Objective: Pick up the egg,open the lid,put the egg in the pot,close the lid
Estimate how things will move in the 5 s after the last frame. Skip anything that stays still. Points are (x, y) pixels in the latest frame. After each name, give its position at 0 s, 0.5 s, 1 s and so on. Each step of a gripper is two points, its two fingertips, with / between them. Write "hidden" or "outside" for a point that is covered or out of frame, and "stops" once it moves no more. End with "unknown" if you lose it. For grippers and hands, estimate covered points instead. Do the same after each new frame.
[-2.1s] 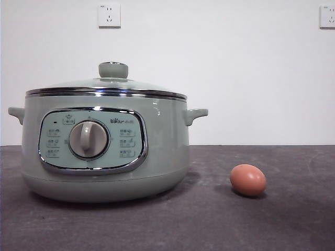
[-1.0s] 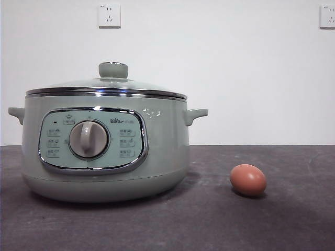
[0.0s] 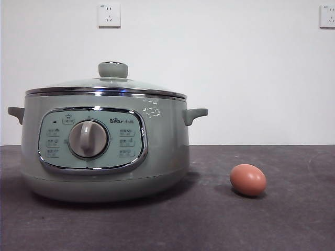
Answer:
brown egg: (248, 180) (248, 180) (248, 180) (246, 181) (261, 145) (280, 88) (284, 80) (253, 64) (186, 29) (137, 60) hidden
left gripper: outside outside outside outside outside (85, 47)/(112, 31) (101, 77)/(130, 73) (102, 77)/(130, 75) outside outside outside
right gripper: outside (249, 27)/(291, 54) (224, 126)/(269, 134) (225, 178)/(257, 175) (241, 147)/(273, 142) (258, 90)/(294, 86) (262, 82)/(298, 78) (232, 63)/(266, 64) (169, 23)/(198, 36) (118, 70)/(145, 78) (102, 134)/(128, 140)

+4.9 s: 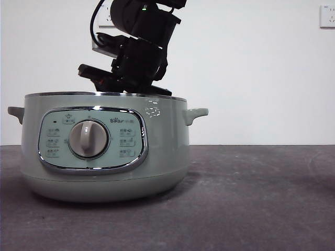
glass pot lid with green knob: hidden hidden hidden (93, 27) (102, 55) (107, 76) (107, 84) stops
left gripper: outside outside outside (94, 0)/(122, 2) (100, 36)/(129, 37) (104, 61)/(133, 61) (103, 73)/(131, 72) (103, 76)/(131, 75) (97, 47)/(129, 40) outside (19, 2)/(20, 0)
right gripper: (103, 131)/(129, 137) (100, 144)/(128, 149) (162, 69)/(193, 71) outside outside outside outside outside outside outside (313, 17)/(316, 22)

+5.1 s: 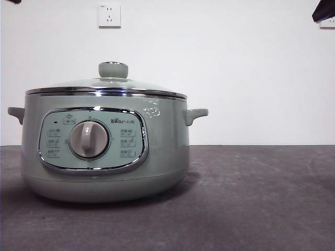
left gripper: (19, 2)/(20, 0) (14, 21)/(17, 17) outside outside outside outside outside outside outside outside outside

